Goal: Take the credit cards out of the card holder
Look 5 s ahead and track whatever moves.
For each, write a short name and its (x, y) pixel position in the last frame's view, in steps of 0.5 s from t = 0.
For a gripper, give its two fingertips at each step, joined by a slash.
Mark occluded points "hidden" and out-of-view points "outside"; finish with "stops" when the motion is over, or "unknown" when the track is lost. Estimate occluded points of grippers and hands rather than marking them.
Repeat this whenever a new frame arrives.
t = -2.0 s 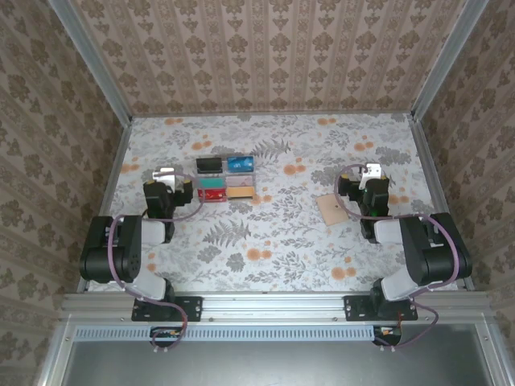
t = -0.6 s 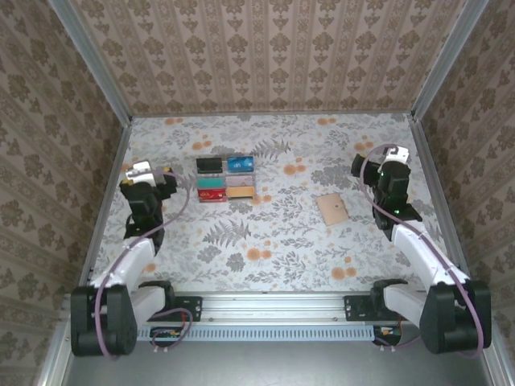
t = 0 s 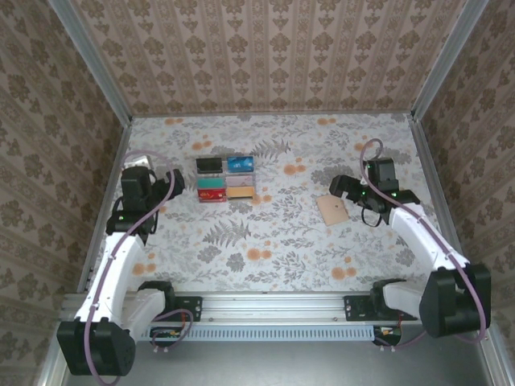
tan card holder: (332, 209) (332, 209) (314, 219) (295, 229) (278, 236) (278, 236) (278, 235) (278, 234) (277, 231) stops
robot's left gripper: (145, 186)/(173, 175) (160, 190)/(188, 184) (162, 191)/(190, 184) (173, 194)/(200, 189) (207, 208)/(232, 204) (252, 233)/(267, 228) (257, 239)/(269, 233) (260, 240)/(269, 235) (264, 237)/(268, 235) (267, 230)/(268, 230) (267, 230)/(267, 230)
robot's right gripper: (335, 187)/(360, 196) (318, 201)/(341, 207) (319, 206)/(343, 210) (283, 225)/(306, 225) (268, 219)/(293, 221) (284, 230)/(298, 232) (283, 237)/(293, 239) (280, 239)/(289, 241) (279, 238)/(287, 241) (279, 232)/(296, 235) (280, 231)/(294, 232)

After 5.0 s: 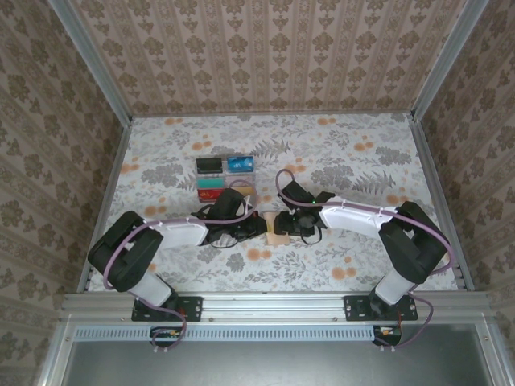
tan card holder: (276, 228) (274, 229) (274, 229) (274, 229) (271, 230) (259, 233) (256, 234) (262, 232) stops
robot's left gripper: (267, 230)/(267, 230) (264, 232)/(265, 232) (265, 232)/(265, 232) (264, 232)/(265, 232) (245, 231)/(260, 223) (215, 224)/(236, 211) (217, 229)/(236, 217) (236, 231)/(247, 225) (242, 232)/(250, 227) (244, 232)/(252, 228) (263, 225)/(270, 222)
robot's right gripper: (280, 231)/(295, 232) (299, 228)/(311, 229) (276, 226)/(294, 226) (288, 228)/(298, 227) (288, 224)/(289, 224) (267, 223)/(267, 222) (283, 218)/(283, 218) (294, 228)/(295, 228) (294, 231)/(295, 231) stops

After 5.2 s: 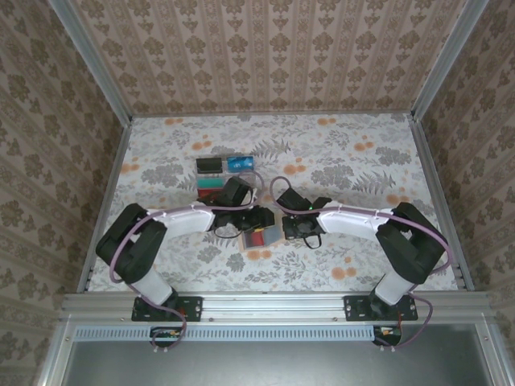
red credit card: (255, 235) (255, 235) (253, 235) (253, 235) (255, 233) (256, 232) (257, 232) (257, 232) (261, 232) (267, 231) (269, 230)
robot's left gripper: (267, 227)/(274, 225) (270, 227)/(276, 225) (266, 218)/(274, 214) (240, 223)/(247, 219) (241, 238)/(244, 235) (243, 232)/(246, 230) (244, 231)/(248, 229) (246, 231)/(250, 229) (255, 227)/(259, 224) (266, 226)/(273, 221) (257, 222)/(263, 217)
robot's right gripper: (292, 231)/(295, 231) (295, 218)/(305, 219) (278, 224)/(286, 224) (259, 233)/(266, 233) (261, 234)/(266, 234) (263, 234)/(267, 234) (263, 234)/(267, 234) (263, 234)/(267, 234) (264, 226)/(270, 226) (281, 214)/(287, 214) (274, 225)/(280, 225)

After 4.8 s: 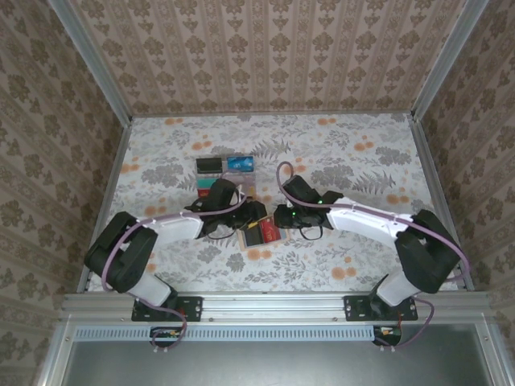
red credit card: (270, 230) (269, 230) (269, 230) (268, 230) (265, 229) (249, 224) (235, 187) (231, 168) (230, 174) (216, 176) (205, 189)
robot's left gripper: (260, 220)/(267, 215) (257, 228)/(262, 225) (258, 229)/(263, 225) (259, 228)/(262, 226) (259, 227)/(260, 227) (242, 220)/(242, 219) (226, 185)/(227, 185) (221, 168)/(221, 167) (217, 172)/(219, 168) (177, 211)/(189, 190) (171, 229)/(185, 207)
robot's right gripper: (277, 222)/(283, 222) (275, 229)/(280, 230) (273, 230)/(278, 231) (273, 230)/(278, 231) (273, 230)/(278, 230) (275, 227)/(281, 228) (253, 192)/(263, 198) (239, 169)/(241, 175) (240, 174)/(240, 175) (226, 180)/(227, 180) (213, 187)/(213, 187)

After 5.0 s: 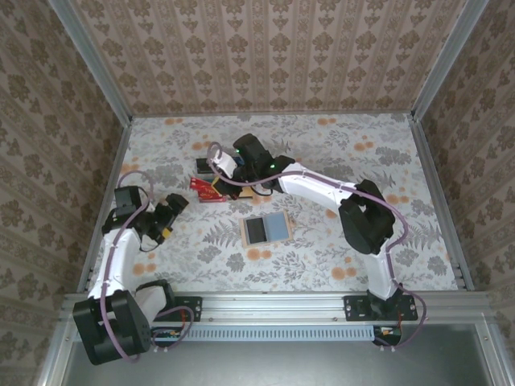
robot's left gripper: (171, 229)/(185, 207) (169, 233)/(184, 210) (172, 233)/(186, 210) (173, 232)/(186, 209) (173, 231)/(187, 209) (181, 231)/(196, 211) (205, 224)/(223, 212) (234, 229)/(246, 224) (243, 229)/(247, 228) stops
robot's right gripper: (213, 187)/(213, 187) (213, 192)/(213, 192) (219, 193)/(219, 192) (218, 190)/(218, 189) (218, 194)/(219, 186) (223, 188)/(227, 177) (258, 208)/(273, 203) (265, 228)/(273, 229) (264, 229)/(269, 230) (262, 230)/(267, 230) (262, 229)/(265, 230)

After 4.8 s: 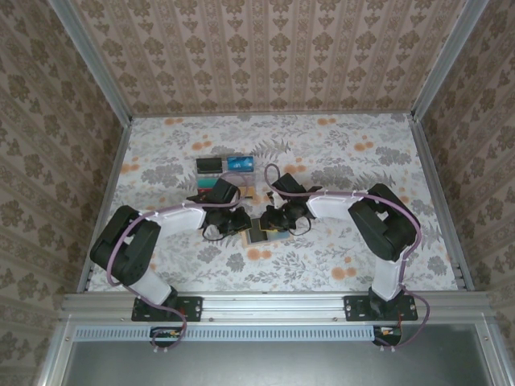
black credit card: (257, 230) (258, 229) (260, 228) (266, 226) (268, 206) (265, 190) (260, 183) (253, 176) (231, 167) (212, 164) (210, 166)
robot's left gripper: (246, 230)/(249, 229) (246, 230)/(250, 228) (245, 230)/(249, 228) (244, 230)/(248, 228) (239, 213)/(250, 209) (241, 193)/(250, 187) (252, 186)/(255, 182) (251, 178)/(251, 178) (226, 161)/(226, 161) (207, 165)/(207, 165) (208, 170)/(208, 170)
robot's right gripper: (261, 230)/(265, 230) (264, 229)/(265, 229) (266, 228)/(267, 228) (272, 225)/(272, 225) (278, 209)/(279, 209) (271, 188)/(271, 188) (267, 182)/(267, 183) (265, 181)/(267, 184) (270, 187)/(284, 193) (272, 189)/(289, 195) (270, 193)/(287, 199)

